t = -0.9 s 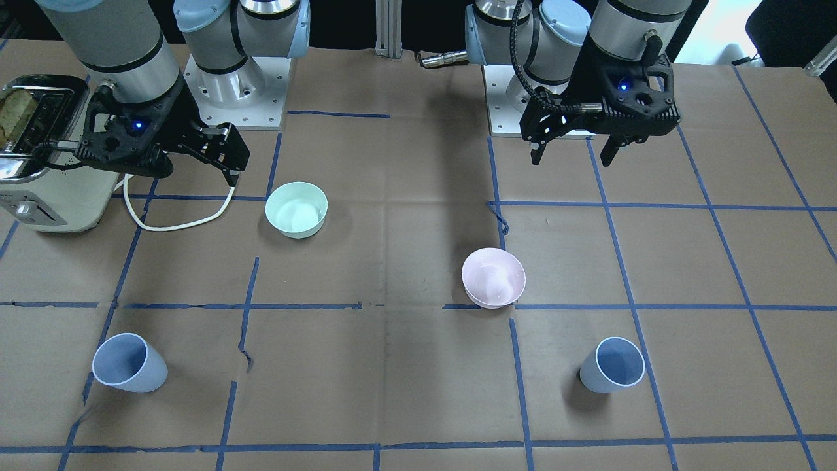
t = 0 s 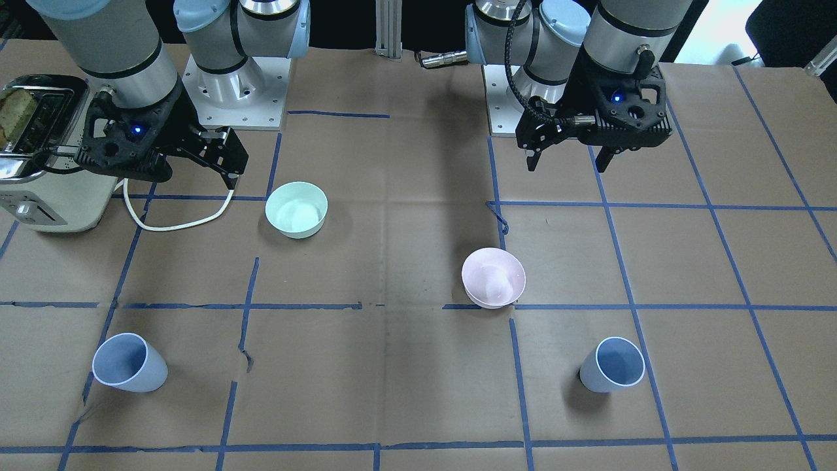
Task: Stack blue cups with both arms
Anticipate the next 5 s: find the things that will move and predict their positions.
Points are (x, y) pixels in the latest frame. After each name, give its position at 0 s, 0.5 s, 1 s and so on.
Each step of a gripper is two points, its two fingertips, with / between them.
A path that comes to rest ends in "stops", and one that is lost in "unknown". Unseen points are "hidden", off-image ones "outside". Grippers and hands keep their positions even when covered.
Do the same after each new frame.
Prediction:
blue cup: (612, 365) (612, 365) (612, 365) (612, 365) (611, 367) (609, 369) (580, 370) (507, 369) (434, 368) (414, 366) (399, 364)
blue cup: (129, 362) (129, 362) (129, 362) (129, 362) (129, 362) (129, 362) (130, 361) (130, 357) (131, 354) (135, 323) (140, 290)
robot's left gripper: (594, 169)/(532, 168) (606, 192)/(545, 189) (610, 224)/(552, 221) (630, 310)/(574, 310) (625, 349)/(574, 351) (610, 367)/(569, 368) (591, 369)/(581, 369) (540, 373)/(537, 373) (415, 365)/(412, 365) (371, 356)/(365, 355) (383, 354)/(346, 350)
robot's right gripper: (233, 186)/(170, 177) (233, 189)/(171, 180) (230, 195)/(167, 187) (171, 253)/(102, 247) (94, 315)/(21, 317) (104, 345)/(40, 348) (131, 347)/(73, 349) (131, 346)/(87, 348) (107, 349)/(104, 349) (84, 312)/(81, 312) (86, 236)/(83, 236)

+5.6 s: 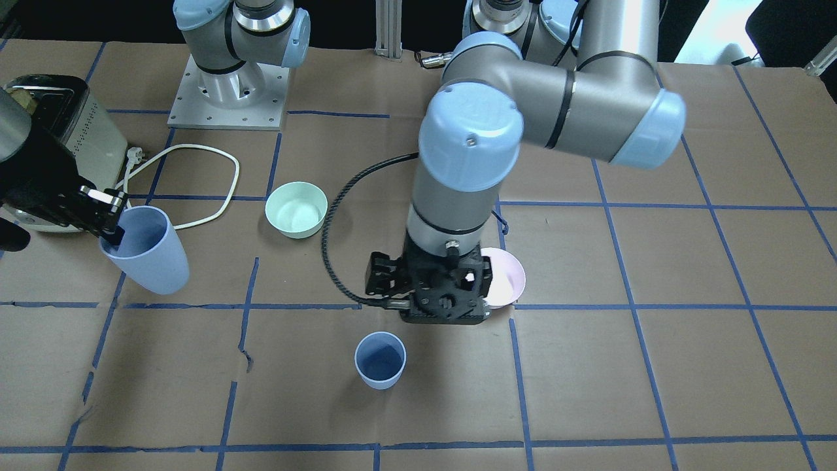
blue cup: (146, 250) (220, 278) (272, 298) (323, 316) (374, 335) (384, 347) (383, 356) stops
robot's left gripper: (447, 306)/(384, 304) (545, 231)/(483, 233) (567, 173)/(505, 174) (573, 152)/(510, 155) (579, 153)/(514, 151) (583, 152)/(519, 149) stops
robot's right gripper: (118, 239)/(115, 239) (205, 269)/(201, 269) (309, 281)/(306, 280) (357, 291)/(354, 290) (360, 319)/(357, 318) (359, 331)/(357, 330) (359, 343)/(356, 342) (352, 351)/(301, 340) (253, 264)/(183, 258) (216, 186)/(150, 179) (227, 181)/(162, 172)

